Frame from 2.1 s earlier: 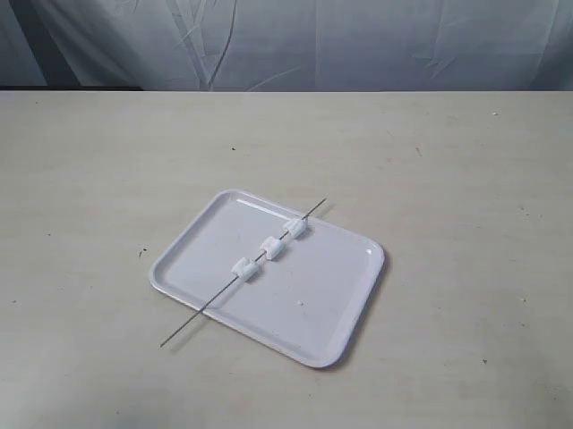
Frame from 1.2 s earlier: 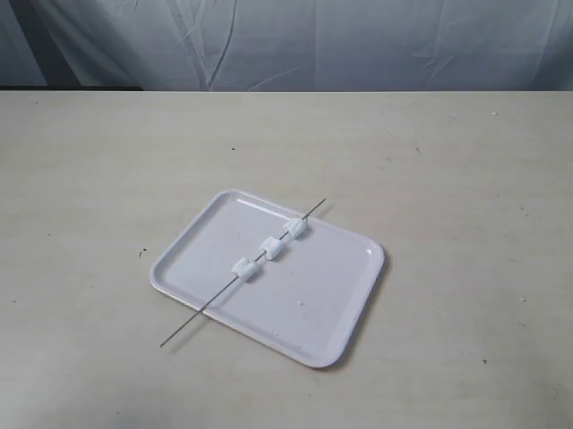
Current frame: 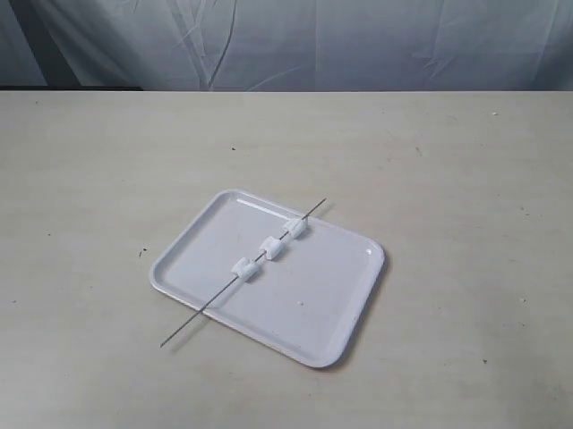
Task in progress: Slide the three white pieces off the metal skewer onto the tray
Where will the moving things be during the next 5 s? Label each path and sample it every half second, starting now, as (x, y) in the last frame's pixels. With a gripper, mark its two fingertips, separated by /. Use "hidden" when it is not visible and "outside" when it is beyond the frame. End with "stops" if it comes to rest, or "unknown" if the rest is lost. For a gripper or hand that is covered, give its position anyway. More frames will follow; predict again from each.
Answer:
robot's left gripper: outside outside outside outside (120, 218)/(132, 221) (179, 308)/(199, 318) (192, 270)/(213, 288) (207, 261)/(227, 281) (213, 274)/(231, 295) (211, 278)/(229, 299) (222, 290)/(223, 291)
robot's right gripper: outside outside outside outside (509, 163)/(509, 163) (402, 176)/(402, 176) (401, 185)/(401, 185) (400, 191)/(400, 191) (399, 194)/(399, 194) (399, 194)/(399, 194) (401, 187)/(401, 187)

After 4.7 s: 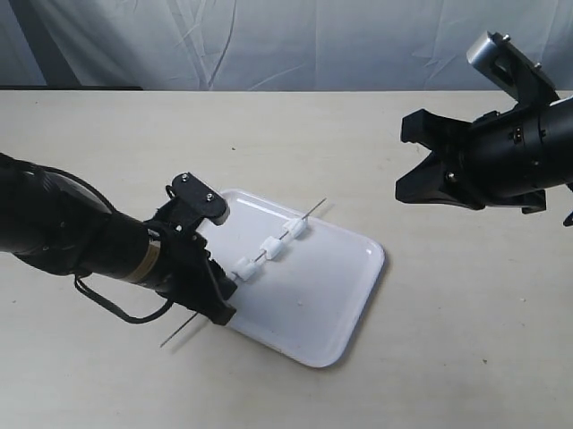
metal skewer: (243, 273) (244, 271) (242, 264) (240, 258) (241, 256) (244, 257) (247, 259) (248, 258) (247, 259) (231, 266) (204, 276)
white piece: (295, 227) (302, 231) (301, 209) (301, 188) (307, 174) (310, 171) (312, 169) (313, 167) (311, 168) (310, 182) (311, 204)
white piece: (272, 248) (275, 249) (274, 234) (275, 219) (282, 206) (285, 205) (288, 203) (289, 202) (287, 204) (268, 211) (236, 223)
white piece: (245, 269) (244, 269) (243, 261) (243, 252) (249, 242) (253, 243) (256, 243) (257, 242) (256, 243) (238, 253) (209, 266)
robot's left gripper: (213, 280)/(229, 296) (222, 290)/(224, 291) (240, 265)/(241, 266) (229, 282)/(231, 283) (235, 273)/(237, 274) (240, 276)/(242, 277) (248, 277)/(249, 278) (246, 275)/(247, 275) (246, 277)/(247, 278) (242, 289)/(244, 289) (210, 356)/(211, 357)
robot's right gripper: (399, 192)/(399, 192) (402, 187)/(402, 187) (404, 176)/(407, 177) (333, 156)/(364, 177) (287, 163)/(320, 184) (295, 154)/(327, 175) (298, 155)/(326, 173) (306, 159)/(318, 168) (306, 158)/(318, 166) (307, 157)/(319, 165) (332, 133)/(344, 142)

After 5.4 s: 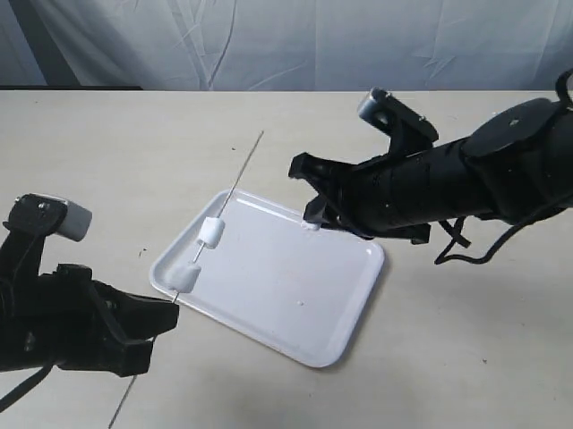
metal skewer: (184, 283) (167, 256) (192, 273) (218, 256) (217, 240) (218, 236) (216, 234) (201, 273) (204, 233) (213, 219) (224, 222)
white piece: (312, 222) (286, 295) stops
white piece: (211, 231) (187, 211) (219, 227) (245, 213) (244, 198) (244, 194) (241, 192) (231, 228) (228, 189) (235, 175) (246, 177)
white piece: (185, 277) (165, 256) (194, 270) (218, 254) (218, 240) (217, 235) (214, 233) (202, 272) (204, 233) (213, 219) (224, 222)
robot's left gripper: (177, 313)/(178, 314) (157, 288)/(159, 289) (187, 306)/(188, 307) (210, 291)/(212, 292) (211, 276)/(213, 277) (209, 271)/(211, 272) (206, 269)/(208, 270) (194, 307)/(196, 308) (196, 264)/(197, 265) (210, 262)/(211, 262) (219, 256)/(221, 256)
robot's right gripper: (304, 218)/(316, 224) (273, 272)/(304, 283) (221, 209)/(254, 217) (219, 201)/(255, 211) (226, 197)/(243, 204) (230, 190)/(246, 197) (235, 190)/(241, 192) (244, 176)/(257, 181) (229, 177)/(261, 190) (227, 180)/(254, 192) (239, 183)/(244, 186)

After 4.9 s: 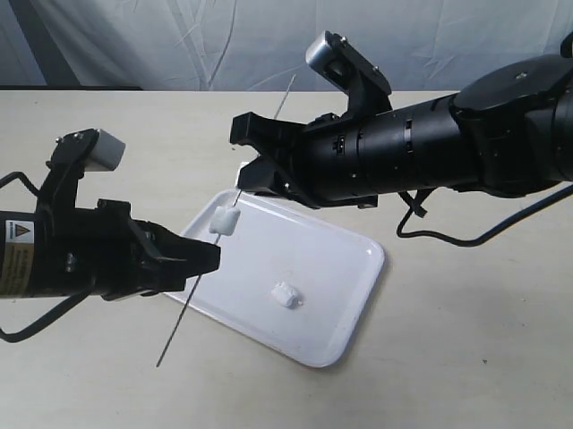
metal skewer: (225, 221) (223, 228) (221, 239) (223, 241) (225, 247) (225, 252) (215, 280) (204, 281) (180, 241) (177, 224) (183, 226)
white piece: (246, 176) (244, 182) (243, 188) (250, 181) (257, 174) (261, 170) (269, 137) (286, 126) (276, 239) (266, 262) (263, 261)
white piece: (225, 221) (222, 227) (221, 237) (225, 235) (227, 240) (228, 244) (218, 267) (204, 278) (179, 242) (176, 228) (183, 227)
robot's left gripper: (219, 256)/(221, 256) (216, 268)/(217, 268) (210, 295)/(212, 296) (206, 319)/(207, 320) (206, 327)/(207, 327) (206, 336)/(207, 337) (194, 398)/(195, 399) (174, 373)/(175, 374) (165, 341)/(167, 342) (158, 317)/(160, 317) (164, 320)/(166, 320)
robot's right gripper: (236, 183)/(247, 187) (242, 181)/(247, 183) (246, 181)/(251, 182) (252, 175)/(256, 177) (270, 158)/(274, 160) (277, 155)/(280, 157) (293, 98)/(296, 99) (293, 107)/(296, 108) (278, 245)/(281, 246) (254, 262)/(288, 270) (215, 252)/(244, 259)

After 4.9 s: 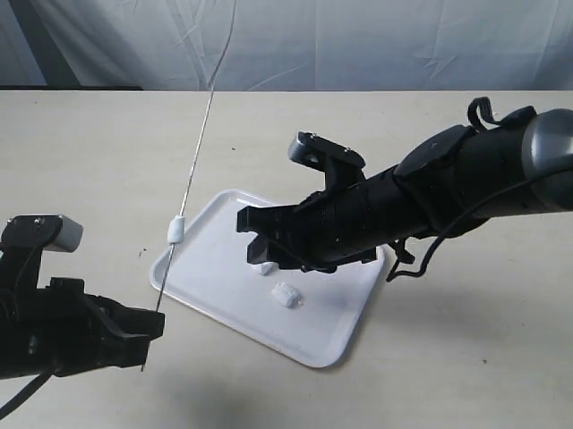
metal skewer: (177, 228) (208, 216) (215, 219) (220, 218) (224, 220) (223, 219) (217, 227) (218, 247) (221, 284) (221, 290) (172, 280)
white piece: (176, 230) (208, 217) (215, 220) (220, 219) (225, 220) (224, 219) (222, 207) (231, 199) (250, 191) (270, 181) (251, 210)
robot's left gripper: (162, 323)/(163, 323) (190, 306)/(191, 306) (196, 310)/(198, 311) (201, 307)/(202, 307) (202, 306)/(203, 306) (202, 305)/(203, 305) (199, 310)/(201, 311) (204, 335)/(205, 336) (195, 398)/(197, 398) outside (148, 371)/(149, 371)
robot's right gripper: (242, 260)/(273, 267) (193, 225)/(221, 234) (206, 214)/(235, 224) (207, 212)/(235, 222) (213, 212)/(232, 219) (220, 213)/(223, 215) (214, 203)/(216, 203) (232, 187)/(233, 188) (264, 173)/(265, 173) (285, 154)/(287, 154) (246, 221)/(247, 222)

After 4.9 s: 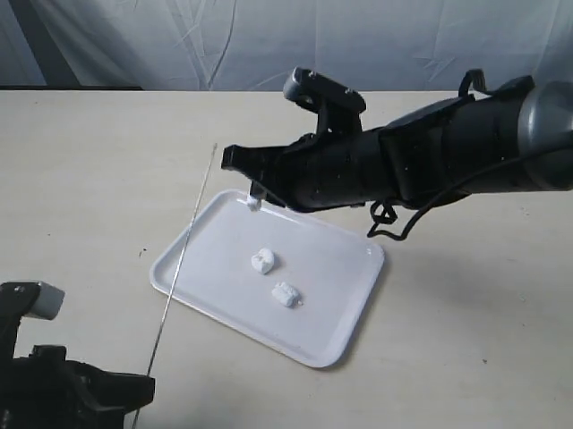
metal skewer: (173, 290) (170, 240) (183, 245) (183, 253) (209, 252) (227, 269) (225, 273) (221, 272) (216, 271) stops
white piece: (255, 199) (236, 254) (234, 257) (228, 248) (227, 246) stops
robot's left gripper: (153, 387)/(155, 388) (151, 314)/(152, 315) (161, 336)/(162, 337) (164, 341)/(165, 342) (171, 335)/(173, 336) (188, 356)/(190, 356) (195, 337)/(207, 340) (172, 278)/(193, 283) (45, 121)/(70, 129) outside outside
robot's right gripper: (252, 192)/(253, 192) (226, 253)/(227, 253) (232, 252)/(241, 254) (223, 234)/(248, 241) (231, 191)/(260, 191) (246, 165)/(277, 163) (245, 177)/(276, 175) (258, 169)/(290, 162) (333, 124)/(365, 105) (412, 149)/(442, 129) outside

